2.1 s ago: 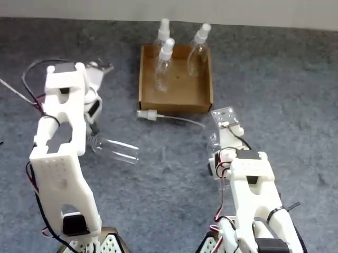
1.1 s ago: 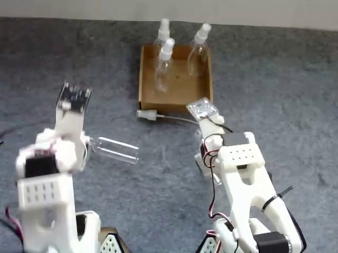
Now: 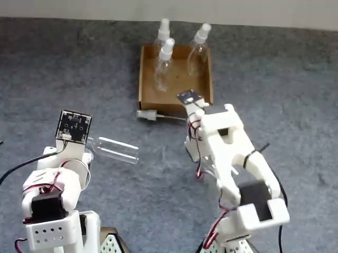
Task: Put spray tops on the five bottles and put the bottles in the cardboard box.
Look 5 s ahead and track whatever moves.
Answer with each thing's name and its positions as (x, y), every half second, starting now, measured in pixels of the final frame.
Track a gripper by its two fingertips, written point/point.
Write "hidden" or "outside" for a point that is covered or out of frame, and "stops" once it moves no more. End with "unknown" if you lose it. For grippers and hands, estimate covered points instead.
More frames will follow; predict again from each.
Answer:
white spray top: hidden hidden (66, 108) (74, 111) (82, 114) (92, 118) (111, 122) (124, 128) (129, 128) (131, 128) (131, 131)
clear plastic bottle: (203, 161) (202, 168) (170, 132) (155, 145) (140, 157) (132, 165) (139, 165) (145, 165) (147, 162) stops
left gripper: (59, 172)/(72, 174) (59, 172)/(72, 174) (56, 99)/(81, 101) (63, 101)/(89, 101) (69, 104)/(97, 102) (79, 107)/(105, 105) (100, 113)/(123, 114) (115, 119)/(137, 123) (117, 119)/(142, 124) (101, 110)/(128, 113) (84, 100)/(112, 99)
right gripper: (193, 162)/(214, 153) (192, 167)/(212, 158) (157, 135)/(178, 119) (140, 151)/(160, 131) (124, 167)/(142, 143) (113, 175)/(131, 149) (119, 171)/(138, 146) (125, 166)/(144, 143) (127, 160)/(148, 137) (125, 155)/(149, 135) (124, 156)/(149, 137)

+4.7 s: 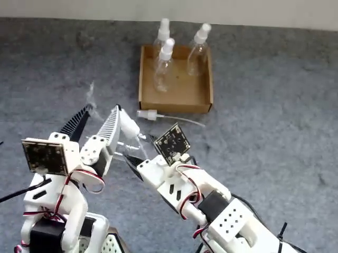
white spray top: (132, 128) (131, 132) (132, 133) (132, 133) (133, 133) (141, 127) (161, 94) (156, 68) (153, 76) (169, 72) (191, 49)
clear plastic bottle: (147, 161) (146, 161) (146, 161) (146, 161) (146, 161) (152, 156) (166, 125) (159, 100) (155, 105) (169, 98) (187, 75)
left gripper: (90, 104)/(118, 105) (81, 97)/(109, 95) (105, 103)/(131, 106) (97, 101)/(124, 104) (95, 98)/(120, 101) (95, 101)/(119, 104) (107, 108)/(130, 113) (125, 120)/(153, 134) (130, 120)/(159, 140) (127, 116)/(156, 133) (122, 116)/(154, 128)
right gripper: (123, 154)/(149, 135) (125, 158)/(149, 139) (126, 158)/(150, 139) (125, 158)/(150, 139) (125, 158)/(151, 139) (134, 153)/(158, 136) (148, 119)/(173, 106) (141, 93)/(168, 83) (135, 99)/(165, 89) (150, 91)/(181, 83) (172, 70)/(200, 63)

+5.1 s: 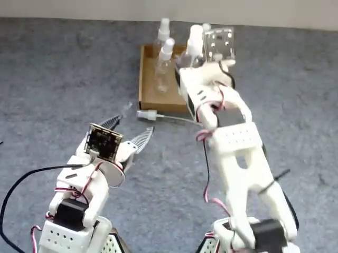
white spray top: (195, 45) (190, 31) (190, 40) (193, 51) (194, 55) (194, 55) (194, 55) (201, 57) stops
clear plastic bottle: (190, 70) (186, 57) (187, 64) (191, 73) (192, 77) (192, 77) (192, 77) (197, 78) stops
left gripper: (121, 115)/(154, 127) (101, 128)/(129, 132) stops
right gripper: (176, 65)/(204, 60) (174, 54)/(200, 50) (176, 56)/(201, 54) (180, 66)/(205, 64) (182, 69)/(207, 67) (182, 68)/(207, 67) (182, 67)/(207, 66) (186, 67)/(212, 66) (187, 66)/(218, 66) (187, 66)/(226, 66) (188, 62)/(230, 63)

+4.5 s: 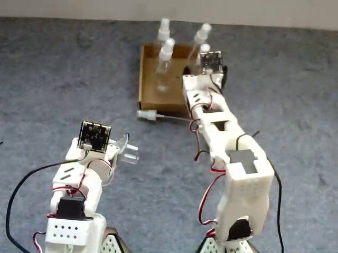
left gripper: (102, 129)/(128, 134) (102, 129)/(128, 134) (102, 129)/(128, 134) (102, 129)/(128, 134) (102, 129)/(127, 134) (100, 130)/(126, 134) (99, 131)/(124, 134) (84, 125)/(112, 126) (86, 134)/(117, 134) (92, 147)/(135, 133) (99, 155)/(139, 145)
right gripper: (187, 66)/(226, 66) (188, 62)/(230, 63) (189, 58)/(234, 59) (193, 42)/(245, 45) (198, 53)/(251, 55) (203, 85)/(252, 87) (208, 118)/(253, 119) (207, 158)/(230, 153) (208, 172)/(226, 166) stops

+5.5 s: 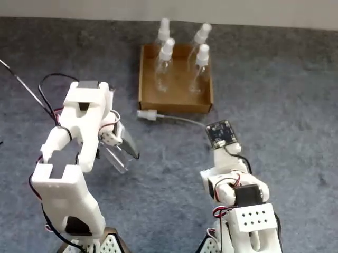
clear plastic bottle: (114, 152) (105, 149) (107, 149) (109, 148) (110, 148) (110, 148) (110, 148) (110, 148) (110, 148) (110, 148) hidden
white spray top: (160, 116) (160, 116) (160, 116) (160, 116) (160, 116) (160, 116) (160, 116) (154, 114) (115, 113) (103, 112) (103, 112)
left gripper: (99, 158)/(138, 157) (91, 157)/(116, 168) (104, 142)/(130, 153) (117, 127)/(144, 138) (131, 114)/(158, 125) (135, 113)/(160, 121) (135, 115)/(161, 123) (128, 114)/(154, 120) (89, 115)/(117, 118) (36, 121)/(65, 124) outside
right gripper: (208, 172)/(226, 166) (208, 172)/(226, 166) (208, 172)/(226, 166) (208, 172)/(226, 166) (208, 172)/(226, 166) (208, 172)/(226, 166) (208, 172)/(226, 166) (208, 172)/(226, 166) (208, 172)/(226, 166) (206, 167)/(226, 161) (162, 162)/(184, 158)

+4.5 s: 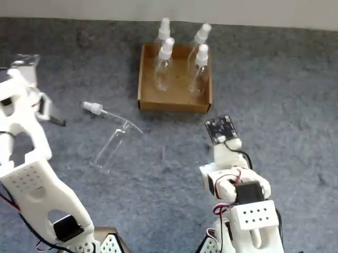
clear plastic bottle: (110, 148) hidden hidden hidden (149, 159) (182, 165) (214, 171) (227, 173) stops
white spray top: (103, 112) (103, 112) (103, 112) (103, 112) (103, 112) (104, 111) (104, 110) (104, 111) (102, 113) (108, 120) (113, 128)
left gripper: (36, 121)/(65, 124) outside outside outside outside outside (82, 111)/(111, 101) (84, 113)/(109, 104) (86, 116)/(105, 110) (90, 120)/(112, 124) (94, 124)/(119, 138)
right gripper: (206, 167)/(226, 161) (162, 162)/(184, 158) (117, 156)/(142, 155) (111, 159)/(136, 157) (138, 168)/(160, 162) (174, 177)/(195, 168) (210, 187)/(229, 175) (224, 190)/(243, 178) stops

